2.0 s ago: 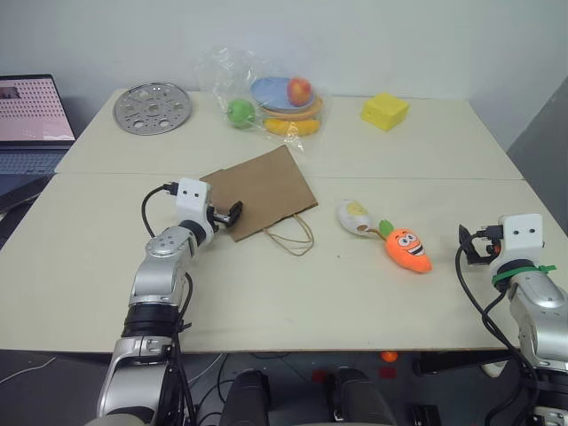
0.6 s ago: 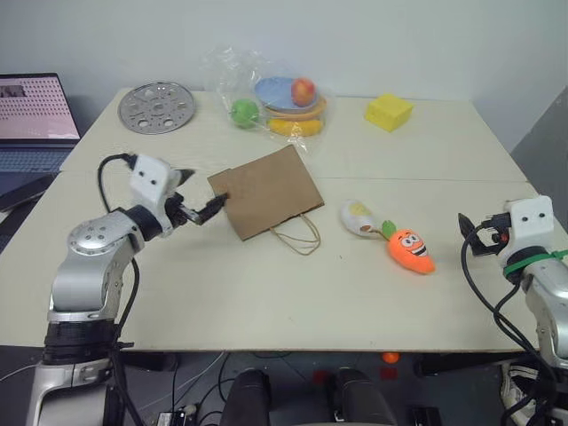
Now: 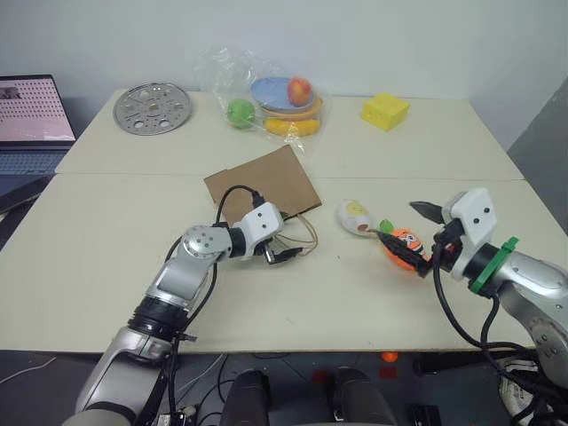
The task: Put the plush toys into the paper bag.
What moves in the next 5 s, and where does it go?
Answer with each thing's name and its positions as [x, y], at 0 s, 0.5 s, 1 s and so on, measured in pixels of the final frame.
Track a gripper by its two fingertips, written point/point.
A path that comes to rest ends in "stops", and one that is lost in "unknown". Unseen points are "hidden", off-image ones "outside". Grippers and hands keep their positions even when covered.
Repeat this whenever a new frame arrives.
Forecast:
brown paper bag: [262, 193] [262, 193] [262, 193] [268, 187] [267, 194] [264, 191] [263, 182] [267, 183] stops
left gripper: [304, 248]/[288, 215] [309, 241]/[296, 219] [295, 215]/[293, 212] [294, 184]/[293, 180] [293, 170]/[292, 168] [283, 139]/[282, 136] [272, 95]/[270, 91] [281, 130]/[279, 128] [285, 142]/[284, 139] [288, 147]/[286, 144] [288, 148]/[286, 144]
right gripper: [376, 233]/[409, 203] [367, 233]/[400, 201] [365, 228]/[396, 197] [317, 209]/[325, 201] [283, 220]/[286, 217] [275, 227]/[278, 224] [274, 225]/[277, 222] [277, 208]/[280, 206] [307, 189]/[316, 182] [405, 243]/[434, 224] [415, 256]/[428, 246]

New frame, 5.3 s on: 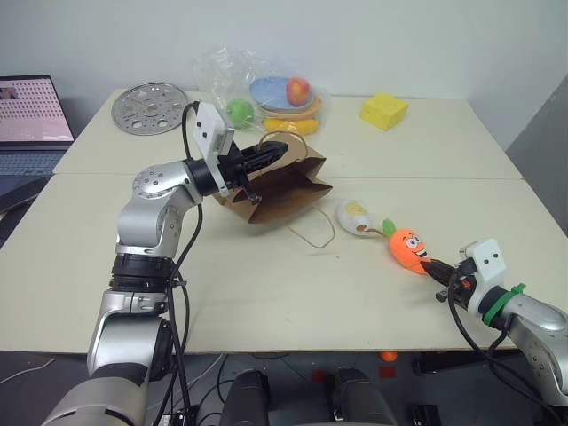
orange carrot plush toy: [407, 248] [365, 216] [308, 197] [288, 194] [277, 194] [272, 195] stops
white and yellow plush toy: [357, 218] [357, 218] hidden hidden hidden [357, 218] [357, 218] [355, 215] [328, 202] [296, 191] [289, 191]
left gripper: [288, 148]/[287, 145] [291, 149]/[289, 146] [295, 149]/[293, 146] [297, 149]/[295, 146] [298, 150]/[296, 146] [298, 152]/[296, 148] stops
right gripper: [421, 264]/[425, 259] [381, 232]/[385, 227] [324, 210]/[328, 206] [297, 205]/[306, 195] [278, 204]/[294, 186] [316, 216]/[342, 194] [354, 230]/[377, 212] [364, 229]/[373, 220] [343, 216]/[347, 211] [312, 205]/[316, 200] [296, 204]/[308, 194]

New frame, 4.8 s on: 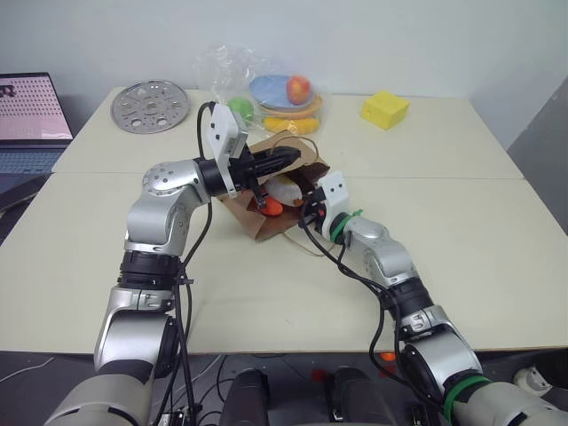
brown paper bag: [274, 185] [275, 185] [273, 185] [275, 184] [281, 180] [292, 182] [305, 194] [304, 194] [313, 193] [311, 193] [317, 194]
orange carrot plush toy: [268, 199] [269, 196] [268, 196] [270, 195] [283, 192] [296, 185] hidden hidden hidden hidden hidden
white and yellow plush toy: [286, 191] [293, 191] [296, 190] [299, 187] [309, 175] [308, 170] hidden hidden hidden hidden hidden
left gripper: [301, 154]/[299, 151] [300, 157]/[298, 153] [299, 158]/[297, 154] [302, 153]/[300, 150] [312, 129]/[310, 125] [322, 110]/[321, 107] [314, 147]/[308, 139] [286, 178]/[258, 149] [284, 211]/[255, 184] [299, 215]/[270, 189] [291, 205]/[282, 199]
right gripper: [299, 203]/[304, 198] [295, 211]/[315, 195] [301, 242]/[324, 220] [301, 253]/[314, 237] [321, 215]/[327, 209] [330, 178]/[333, 175] [322, 176]/[330, 165] [313, 175]/[344, 130] [341, 214]/[357, 171] [329, 232]/[349, 190] [328, 232]/[350, 189]

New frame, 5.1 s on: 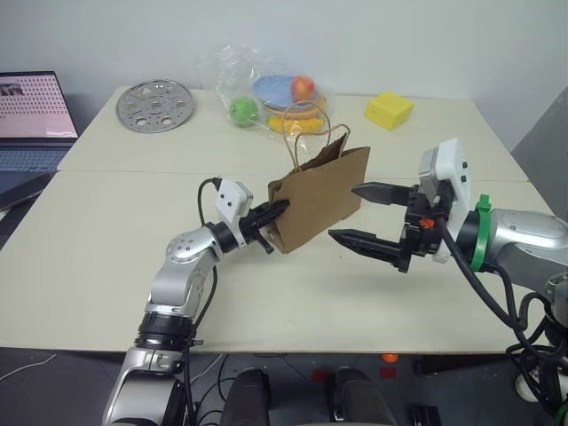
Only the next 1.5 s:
brown paper bag: [318, 194] [356, 201] [368, 243] [368, 241]
left gripper: [289, 203]/[285, 201] [319, 200]/[315, 196] [324, 233]/[320, 223] [294, 240]/[288, 208]
right gripper: [328, 232]/[351, 189] [356, 230]/[379, 181] [367, 246]/[389, 194] [405, 233]/[429, 188]

